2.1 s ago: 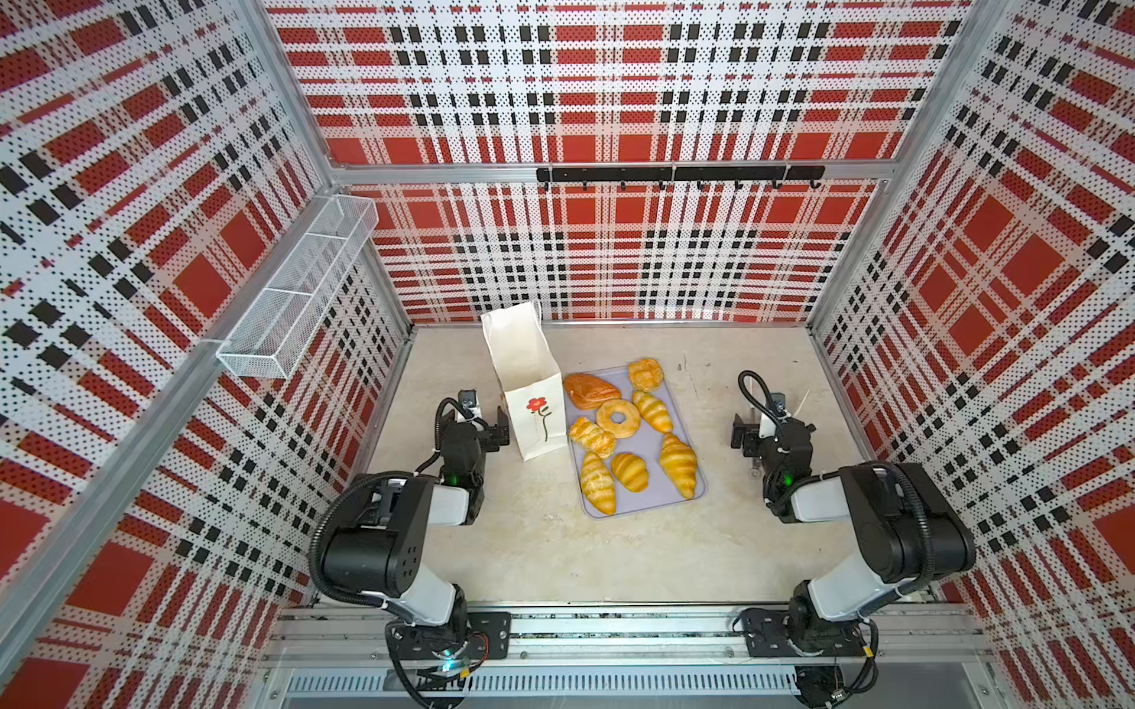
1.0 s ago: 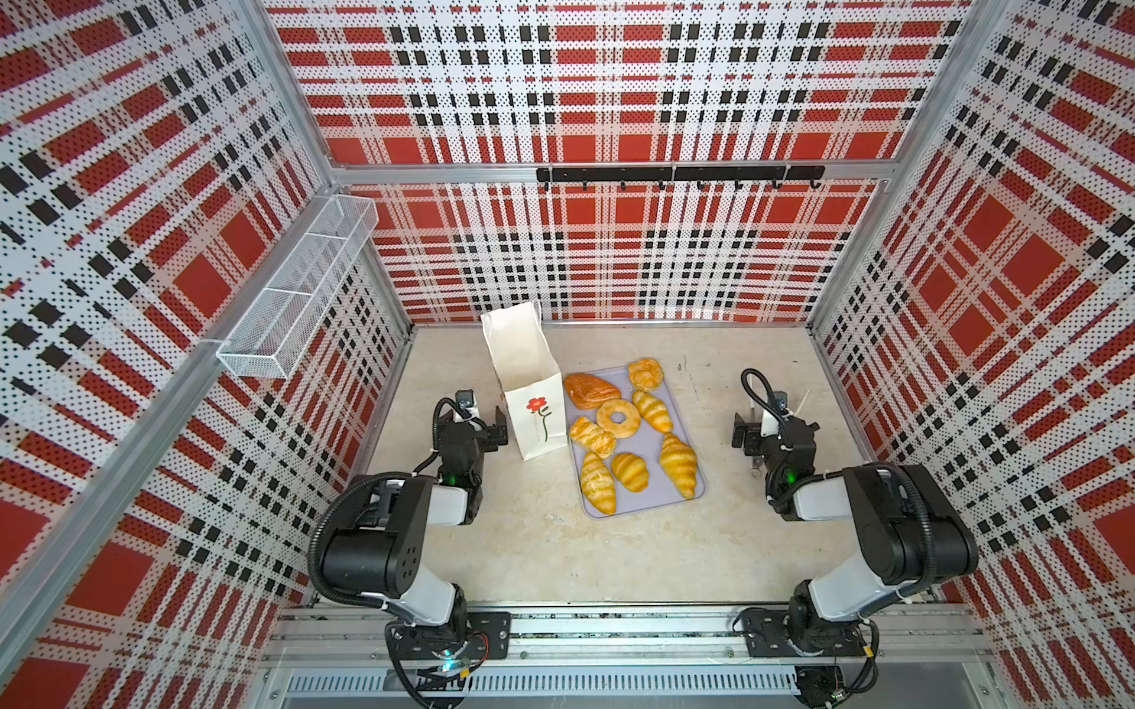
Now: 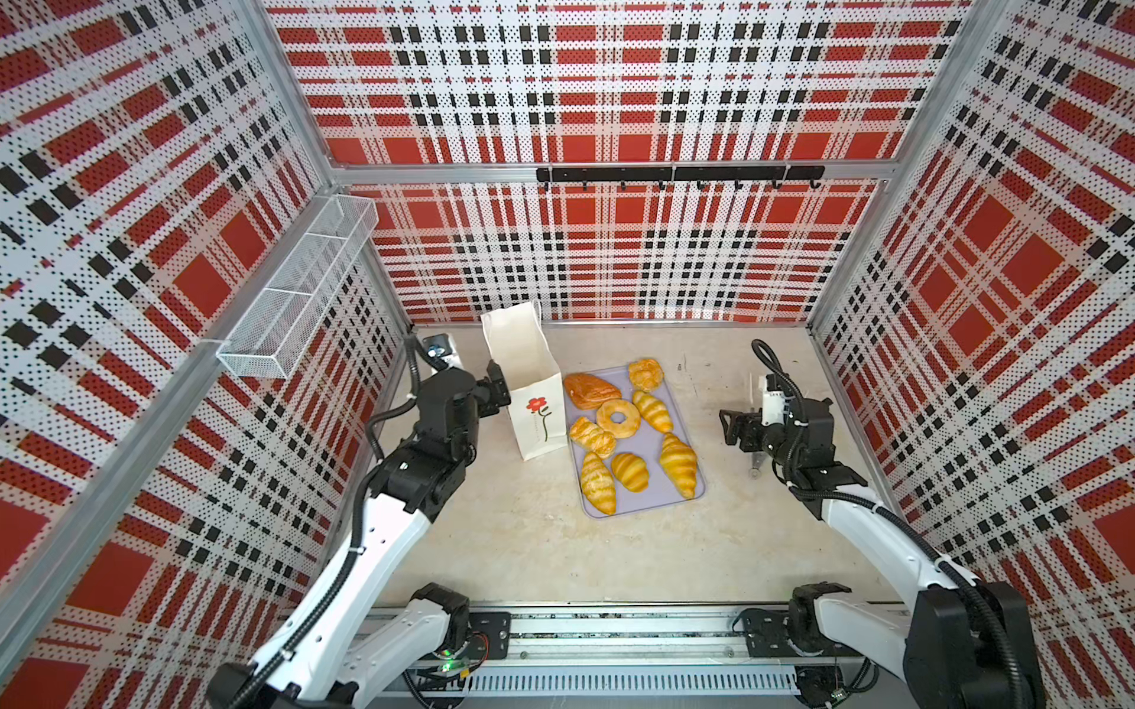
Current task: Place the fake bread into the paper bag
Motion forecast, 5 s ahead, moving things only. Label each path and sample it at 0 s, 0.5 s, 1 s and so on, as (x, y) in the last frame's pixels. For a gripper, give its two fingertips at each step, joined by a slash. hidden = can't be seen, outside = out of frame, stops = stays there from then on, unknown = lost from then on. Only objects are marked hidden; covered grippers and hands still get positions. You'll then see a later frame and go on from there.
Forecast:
white-tipped metal tongs: (764, 424) (764, 424) (764, 424) (764, 424) (764, 424) (764, 424) (764, 424) (763, 423) (759, 423) (750, 415) (724, 381)
robot's left gripper: (441, 377)/(491, 364) (473, 371)/(501, 364) (486, 367)/(493, 364) (489, 362)/(490, 362) (480, 360)/(481, 360) (481, 363)/(484, 362) (467, 375)/(487, 367) (441, 379)/(483, 362) (446, 370)/(502, 358) (492, 348)/(551, 348) (604, 325)/(654, 345)
robot's right gripper: (719, 414)/(755, 412) (704, 424)/(740, 418) (723, 434)/(764, 430) (739, 439)/(780, 441) (746, 440)/(787, 443) (766, 440)/(800, 448) (763, 442)/(792, 450) (766, 437)/(787, 445) (769, 441)/(776, 443) (762, 429)/(764, 430) (728, 383)/(729, 384)

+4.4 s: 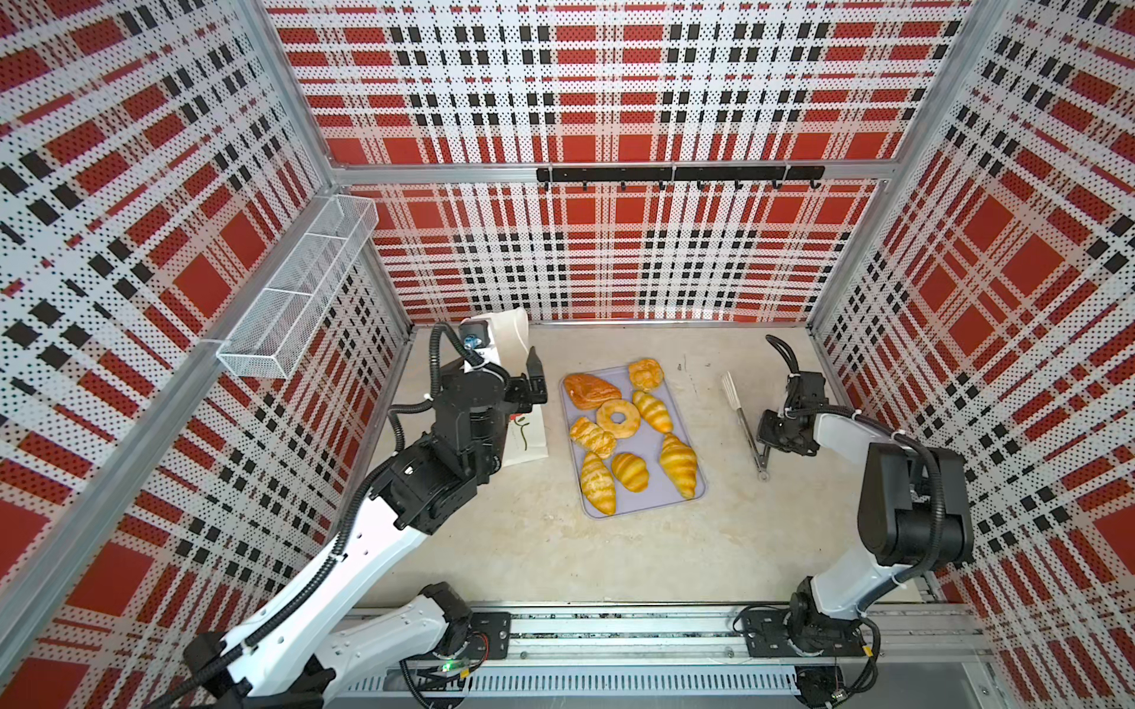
white-tipped metal tongs: (755, 422) (729, 388) (702, 354) (693, 339) (689, 338) (687, 340) (688, 345) (688, 346) (693, 346) (701, 346) (709, 346)
robot's left gripper: (474, 355)/(532, 351) (587, 327)/(639, 345) (639, 326)/(677, 342) (665, 327)/(694, 344) (679, 329)/(698, 343) (685, 334)/(698, 343) (694, 337)/(697, 339) (696, 337)/(698, 339) (700, 335)/(702, 337) (712, 340)/(714, 342) (717, 339)/(718, 341)
robot's right gripper: (764, 437)/(766, 437) (734, 389)/(736, 390) (701, 373)/(702, 374) (687, 362)/(687, 362) (679, 365)/(678, 365) (676, 367)/(676, 367) (676, 368)/(675, 369) (690, 360)/(691, 364) (706, 367)/(700, 366) (692, 369)/(684, 367) (690, 366)/(684, 362)

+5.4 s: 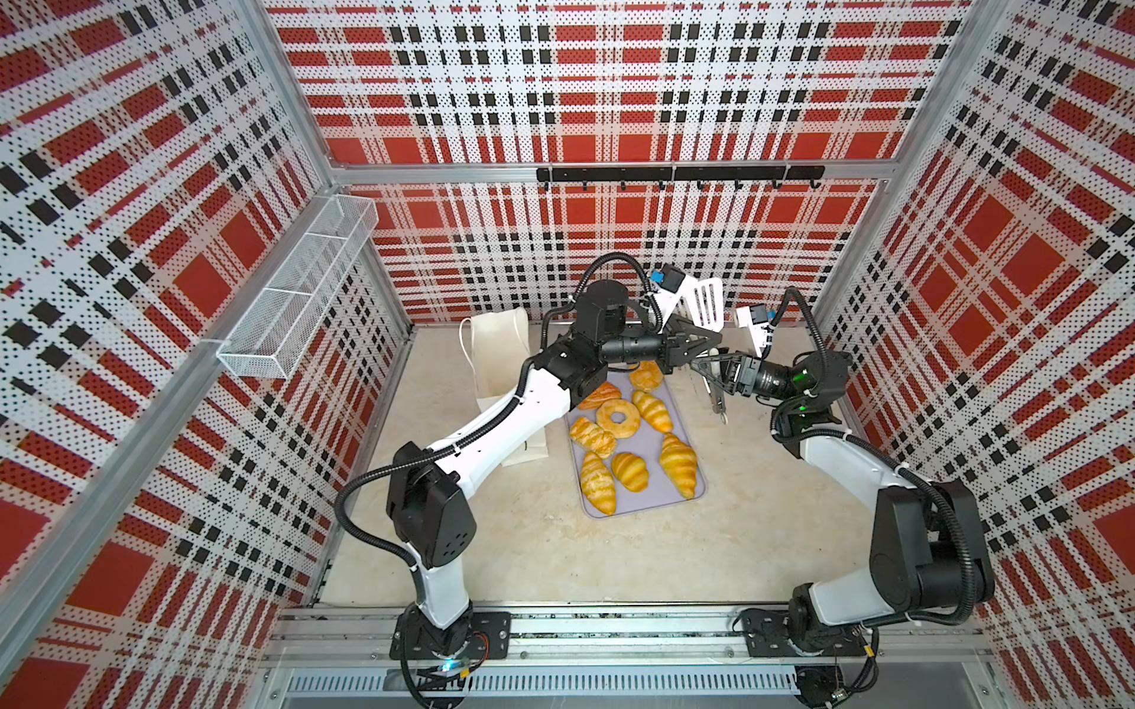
white-tipped metal tongs: (711, 344) (713, 347) (709, 351) (716, 356) (706, 429) (702, 475) (701, 476) (699, 477) (697, 479) (695, 477) (701, 463)
large striped croissant: (677, 466) (677, 466) (677, 466) (677, 466) (677, 466) (677, 466) (677, 465) (676, 465) (672, 461) (670, 459) (669, 445)
robot's left gripper: (720, 337)/(721, 339) (722, 341)/(724, 343) (716, 340)/(722, 346) (666, 339)/(689, 351) (622, 357)/(662, 371) (580, 368)/(627, 389) (541, 377)/(591, 398) (517, 384)/(570, 403) (508, 389)/(561, 408) (486, 389)/(541, 403) (454, 395)/(512, 399)
robot's right gripper: (691, 363)/(684, 358) (690, 361)/(684, 357) (688, 363)/(684, 360) (696, 371)/(705, 373) (692, 448)/(717, 444) (696, 492)/(725, 483) (702, 506)/(731, 496) (695, 503)/(721, 492) (695, 503)/(719, 490) (701, 499)/(715, 490) (699, 480)/(711, 474)

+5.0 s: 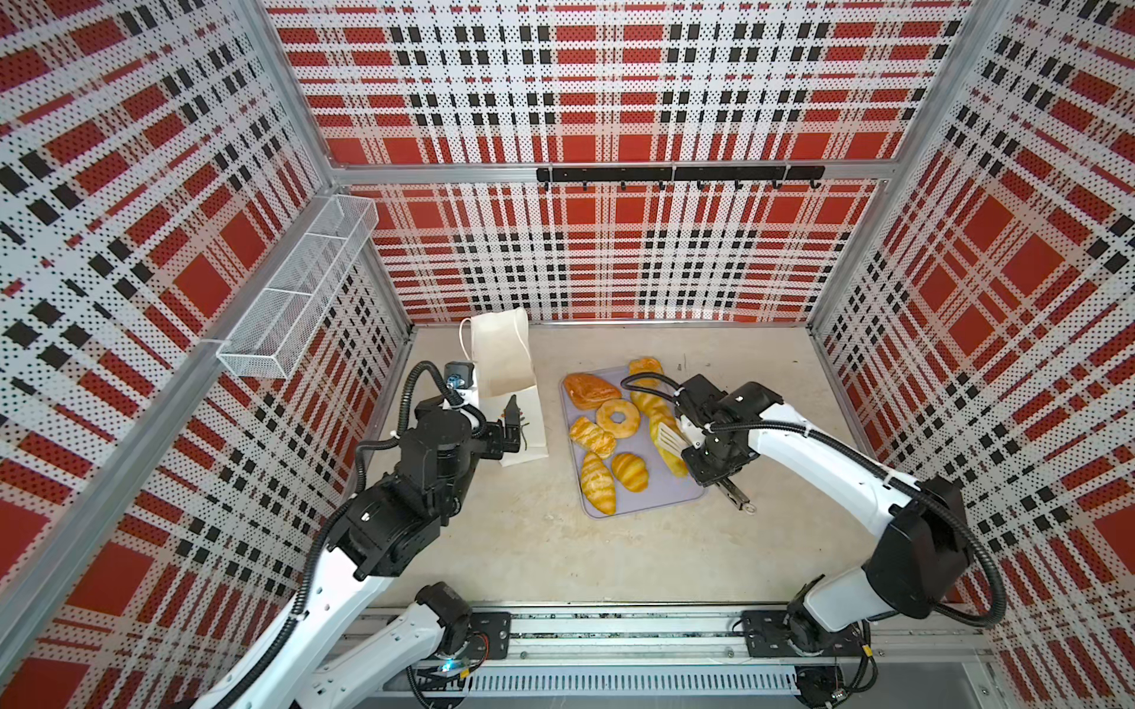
white-tipped metal tongs: (701, 463) (680, 426) (640, 403) (595, 383) (550, 364) (549, 360) (558, 360) (587, 381) (643, 433) (682, 476) (683, 497)
large striped croissant: (669, 445) (638, 398) (595, 372) (550, 352) (506, 332) hidden hidden hidden hidden hidden hidden
robot's left gripper: (454, 395)/(512, 399) (426, 401)/(483, 394) (415, 405)/(469, 393) (421, 414)/(472, 399) (424, 416)/(474, 402) (426, 418)/(475, 404) (427, 420)/(476, 406) (435, 433)/(485, 421) (462, 452)/(513, 448) (487, 485)/(536, 485) (513, 507)/(561, 513)
robot's right gripper: (699, 480)/(711, 474) (676, 453)/(687, 449) (611, 392)/(620, 387) (554, 383)/(562, 375) (537, 378)/(549, 369) (543, 379)/(562, 364) (543, 375)/(566, 356) (588, 394)/(611, 373) (648, 445)/(670, 425) (684, 498)/(708, 481) (681, 519)/(704, 502)

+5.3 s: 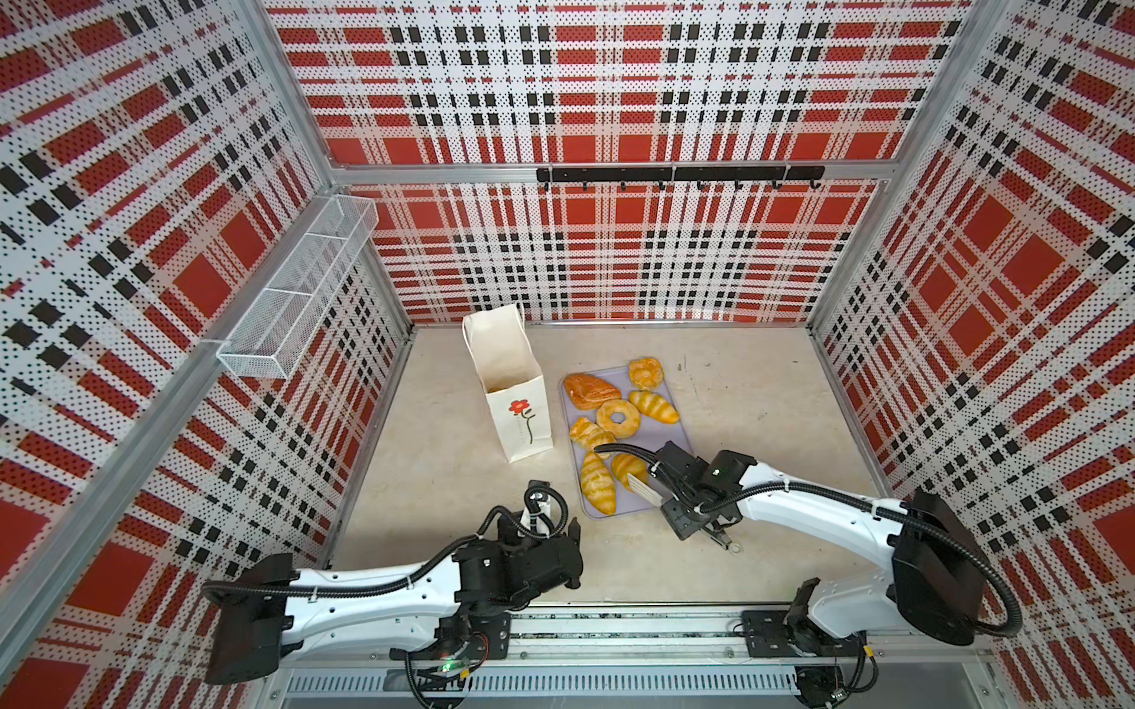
white-tipped metal tongs: (676, 502) (663, 496) (664, 493) (668, 494) (647, 476) (591, 436) (554, 395) (547, 385) (553, 395) (595, 435) (644, 489)
round striped bun: (630, 471) (630, 471) (633, 467) (629, 459) (599, 431) (537, 389) (505, 352) (504, 357) (504, 376) hidden hidden
robot's left gripper: (527, 514)/(574, 521) (537, 523)/(584, 533) (540, 527)/(586, 538) (544, 538)/(591, 552) (547, 545)/(596, 561) (533, 543)/(583, 554) (528, 541)/(577, 551) stops
robot's right gripper: (676, 522)/(700, 504) (660, 515)/(685, 497) (669, 513)/(684, 502) (672, 507)/(687, 498) (646, 496)/(661, 484) (577, 445)/(593, 430) (548, 404)/(564, 391) (544, 402)/(563, 387) (543, 402)/(567, 382) (602, 438)/(627, 416) (649, 529)/(674, 510)

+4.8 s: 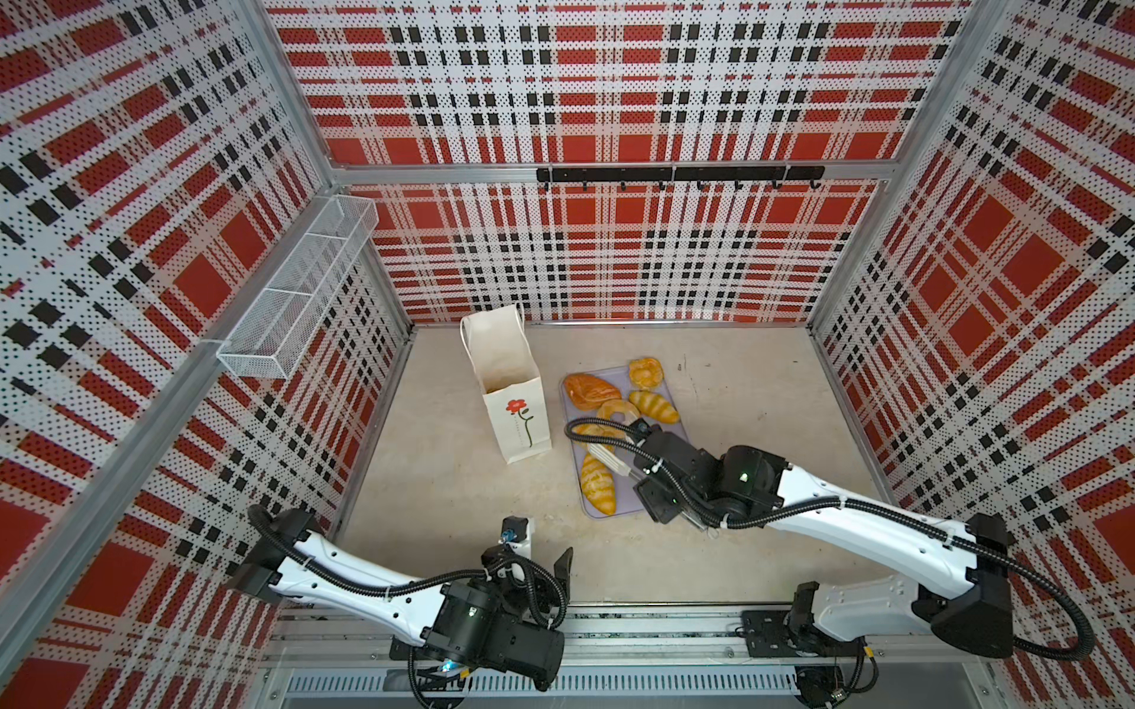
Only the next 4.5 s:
white-tipped metal tongs: (645, 482) (641, 498) (637, 515) (637, 524) (644, 523) (658, 519) (630, 487) (567, 441) (551, 401) (546, 389)
long striped bread roll: (598, 484) (598, 484) (598, 484) (600, 484) (605, 483) (614, 475) (575, 424) (513, 388) (502, 347) (501, 342)
robot's left gripper: (521, 542)/(569, 551) (522, 544)/(570, 553) (523, 546)/(571, 555) (522, 546)/(571, 556) (522, 546)/(571, 556) (520, 544)/(568, 553) (512, 535)/(559, 544) (506, 528)/(554, 538) (495, 517)/(544, 524) (487, 502)/(536, 504)
robot's right gripper: (641, 492)/(666, 473) (640, 545)/(665, 526) (634, 544)/(661, 525) (627, 533)/(650, 517) (636, 530)/(650, 520) (649, 523)/(662, 513) (621, 491)/(635, 480) (563, 453)/(578, 440) (545, 415)/(560, 403) (537, 397)/(552, 386)

